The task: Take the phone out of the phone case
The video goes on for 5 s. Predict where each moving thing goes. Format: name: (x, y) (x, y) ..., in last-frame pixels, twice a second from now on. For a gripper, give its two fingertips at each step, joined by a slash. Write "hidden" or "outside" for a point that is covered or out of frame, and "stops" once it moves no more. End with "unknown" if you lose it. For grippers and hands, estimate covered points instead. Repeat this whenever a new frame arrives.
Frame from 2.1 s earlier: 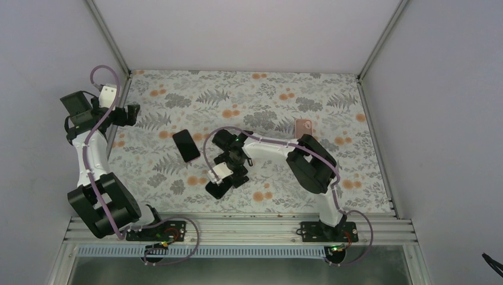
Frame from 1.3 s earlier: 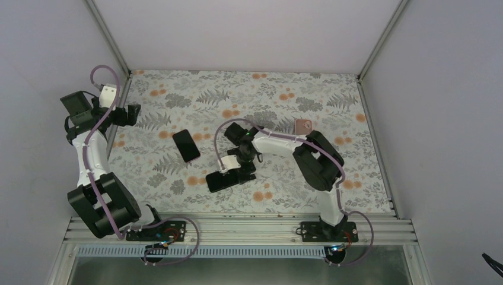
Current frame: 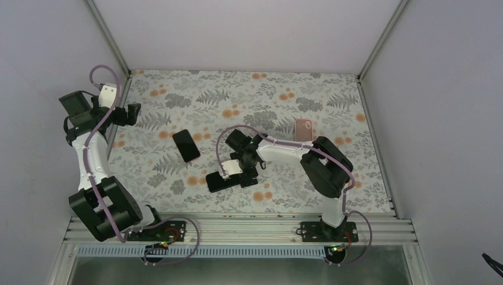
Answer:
blue phone with black screen: (222, 180) (222, 180) (226, 161) (232, 139) (235, 128) (232, 121) (234, 119) (239, 119) (242, 122) (244, 125) (244, 126)
black phone case: (222, 180) (222, 180) (226, 161) (232, 139) (235, 128) (232, 121) (234, 119) (239, 119) (242, 122) (244, 125) (244, 126)
robot's left gripper: (114, 99)/(139, 105) (115, 100)/(140, 106) (143, 97)/(162, 105) (198, 112)/(205, 116) (216, 119)/(221, 120) (223, 121)/(224, 121) (226, 118)/(227, 118) (228, 114)/(229, 116) (234, 122)/(234, 124) stops
robot's right gripper: (243, 186)/(235, 165) (240, 184)/(234, 167) (241, 175)/(237, 157) (248, 147)/(248, 127) (249, 139)/(251, 120) (246, 133)/(248, 113) (246, 133)/(249, 111) (266, 127)/(273, 102) (267, 125)/(274, 102) (271, 122)/(277, 102) (272, 127)/(277, 107)

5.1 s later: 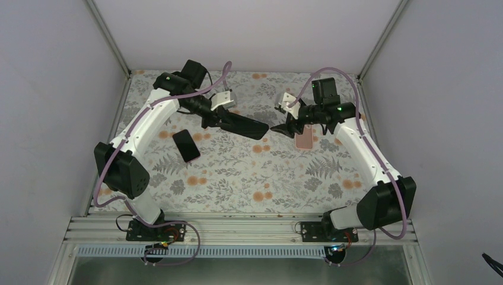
robot's right gripper: (272, 128)/(277, 108) (271, 129)/(275, 110) (270, 128)/(275, 110) (271, 127)/(275, 109) (272, 130)/(275, 111) (272, 132)/(275, 113) (271, 131)/(273, 112) (270, 127)/(273, 111) (270, 115)/(275, 99) (272, 120)/(277, 101) (274, 135)/(277, 116)

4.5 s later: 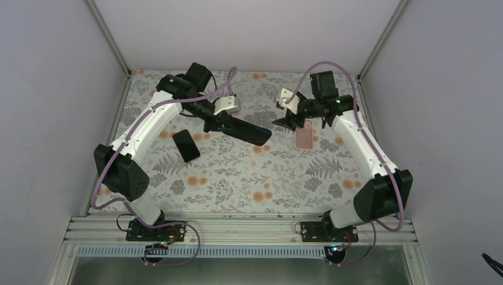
blue phone with black screen: (248, 131) (248, 131) (248, 130) (247, 129) (247, 128) (246, 128) (244, 134) (241, 142) (235, 141) (235, 138) (248, 88)
black phone case: (248, 131) (248, 131) (248, 130) (247, 129) (247, 128) (246, 128) (244, 134) (241, 141) (235, 140) (236, 137) (249, 88)
robot's left gripper: (237, 128)/(237, 130) (237, 127)/(237, 130) (237, 126)/(237, 129) (237, 126)/(237, 128) (236, 126)/(236, 129) (236, 126)/(236, 128) (235, 129)/(235, 132) (233, 137)/(233, 140) (228, 135)/(228, 138) (225, 97)/(231, 125) (217, 72)/(232, 101)
robot's right gripper: (273, 122)/(277, 104) (274, 135)/(276, 116) (273, 133)/(275, 116) (272, 132)/(275, 114) (271, 128)/(275, 112) (271, 126)/(275, 109) (263, 132)/(265, 116) (254, 146)/(250, 130) (247, 144)/(246, 143) (248, 142)/(248, 141) (258, 96)/(259, 95)

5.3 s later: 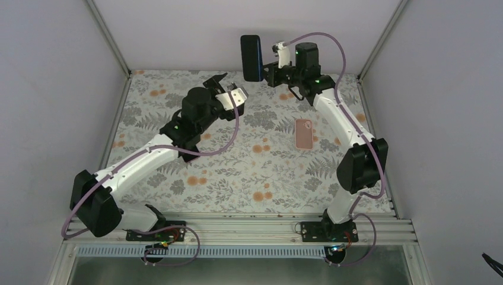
blue phone with black screen: (251, 57) (254, 55) (257, 52) (258, 50) (258, 49) (259, 47) (259, 48) (258, 48) (260, 51) (259, 54) (245, 79)
black phone case: (252, 57) (255, 55) (257, 52) (259, 50) (259, 49) (260, 47) (259, 48) (259, 48) (262, 51) (271, 60) (271, 83)
robot's left gripper: (226, 74)/(244, 98) (241, 73)/(259, 95) (239, 65)/(260, 84) (237, 61)/(260, 78) (237, 61)/(260, 76) (240, 59)/(261, 71) (251, 64)/(261, 69) (256, 66)/(258, 68) (259, 68)/(261, 70) (262, 69)/(264, 71) (247, 87)/(248, 88)
robot's right gripper: (258, 70)/(259, 69) (261, 65)/(261, 65) (261, 65)/(262, 65) (262, 64)/(263, 63) (261, 64)/(262, 64) (262, 62)/(263, 61) (259, 65)/(260, 65) (259, 65)/(260, 64) (263, 66)/(264, 65) (280, 70)/(281, 70) (282, 86)/(284, 86)

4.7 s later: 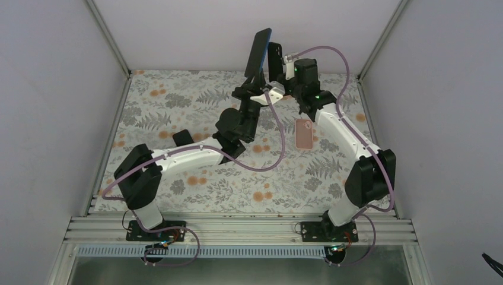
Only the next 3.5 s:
blue phone with black screen: (258, 54) (238, 92) (231, 115) (232, 132) hidden hidden (237, 136) (237, 136)
black phone case: (275, 63) (270, 93) (269, 115) (275, 114) (276, 116) stops
robot's left gripper: (258, 68)/(261, 69) (240, 103)/(241, 104) (235, 123)/(235, 125) (237, 135)/(237, 137) (248, 145)/(246, 157) (260, 154)/(255, 178) (183, 70)/(202, 91) (134, 102)/(159, 111)
robot's right gripper: (282, 76)/(283, 75) (278, 101)/(279, 101) (276, 122)/(277, 122) (283, 120)/(284, 120) (282, 131)/(290, 128) (294, 124)/(314, 113) (362, 85)/(392, 84) (352, 111)/(376, 114)

